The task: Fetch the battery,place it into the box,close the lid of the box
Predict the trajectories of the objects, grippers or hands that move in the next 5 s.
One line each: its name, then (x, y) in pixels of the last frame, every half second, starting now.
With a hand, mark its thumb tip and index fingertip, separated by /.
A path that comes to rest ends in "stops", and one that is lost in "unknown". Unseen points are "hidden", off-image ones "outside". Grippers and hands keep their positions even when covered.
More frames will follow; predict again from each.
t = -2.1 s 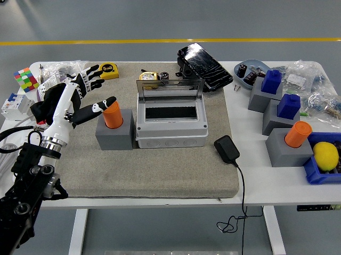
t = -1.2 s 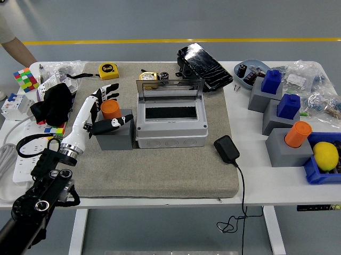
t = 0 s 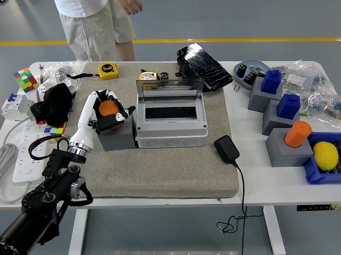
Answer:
orange cylindrical battery: (111, 114) (123, 105) (152, 105) (176, 113) (166, 113) (156, 113) hidden (151, 113) (152, 113) (155, 113) (160, 113)
white and black robot hand: (134, 107)/(122, 109) (148, 99)/(137, 102) (178, 112)/(172, 100) (200, 131)/(202, 100) (191, 132)/(195, 100) (195, 132)/(206, 105) (198, 126)/(205, 96) (176, 123)/(178, 93) (166, 132)/(165, 105) (175, 139)/(174, 112) (196, 141)/(193, 110)
human hand (as seen in image) on the left: outside (95, 6)/(90, 14) (97, 19)/(93, 27) (100, 36)/(98, 42) (105, 34)/(103, 38) (110, 35)/(109, 40) (107, 39)/(106, 43) stops
human hand with ring (as seen in image) on the right: (124, 7)/(129, 14) outside outside (197, 8)/(201, 15) (177, 42)/(181, 53) (170, 70)/(174, 82) (170, 78)/(175, 90) stops

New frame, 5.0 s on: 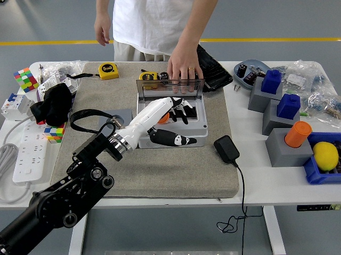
orange cylindrical battery: (160, 113) (160, 113) (161, 113) (163, 113) hidden (180, 114) (180, 114) (180, 116) (181, 120) (182, 121) (181, 117)
light gray plastic box: (172, 119) (172, 119) (172, 119) (173, 119) (174, 120) (173, 120) (173, 121) (174, 123) (176, 127) (177, 128) (172, 123)
tinted transparent box lid: (170, 89) (170, 89) (171, 89) (171, 89) (171, 90) (171, 91) (171, 91) (172, 98) (174, 115) (175, 118) (172, 113)
white and black robot hand: (196, 141)/(193, 110) (179, 138)/(177, 109) (159, 129)/(157, 104) (167, 140)/(166, 116) (203, 146)/(204, 121) (196, 116)/(195, 88) (187, 98)/(183, 66) (188, 120)/(184, 89) (191, 144)/(190, 113) (185, 125)/(184, 92) (137, 86)/(127, 59)
human hand (as seen in image) on the left: (108, 40)/(107, 45) (109, 41)/(108, 45) (110, 41)/(109, 45) (110, 41)/(108, 45) (109, 41)/(108, 45) (110, 40)/(108, 45) (110, 41)/(109, 45) (110, 40)/(108, 44) (111, 37)/(109, 42) (116, 31)/(113, 35) (127, 27)/(125, 30)
human hand with ring (as seen in image) on the right: (170, 79)/(175, 92) (170, 79)/(175, 92) (170, 79)/(175, 92) (170, 79)/(176, 93) (170, 79)/(175, 93) (170, 80)/(176, 94) (170, 80)/(176, 94) (169, 81)/(175, 96) (168, 85)/(173, 100) (185, 98)/(203, 112) (193, 98)/(208, 121)

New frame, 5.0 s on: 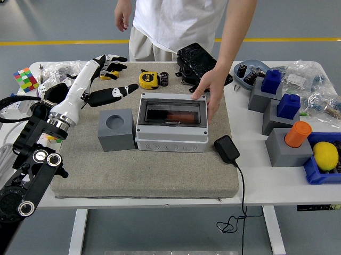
white and black robot hand: (137, 86)/(127, 59) (107, 89)/(93, 67) (100, 94)/(92, 75) (98, 95)/(92, 75) (97, 94)/(92, 75) (97, 97)/(92, 75) stops
human hand (as seen in image) on the left: (127, 27)/(125, 30) (118, 14)/(117, 17) outside outside outside outside outside outside outside outside outside
human hand with ring (as seen in image) on the right: (193, 98)/(208, 121) (191, 95)/(207, 112) (77, 32)/(78, 40) outside outside outside outside outside outside outside outside

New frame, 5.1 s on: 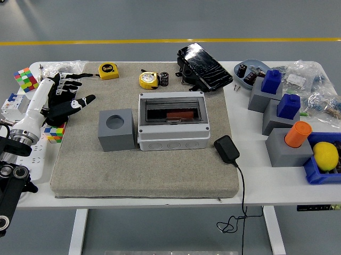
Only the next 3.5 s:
white and black robot hand: (95, 97)/(91, 75) (95, 101)/(82, 81) (94, 103)/(81, 83) (99, 104)/(86, 84) (101, 103)/(88, 82) stops

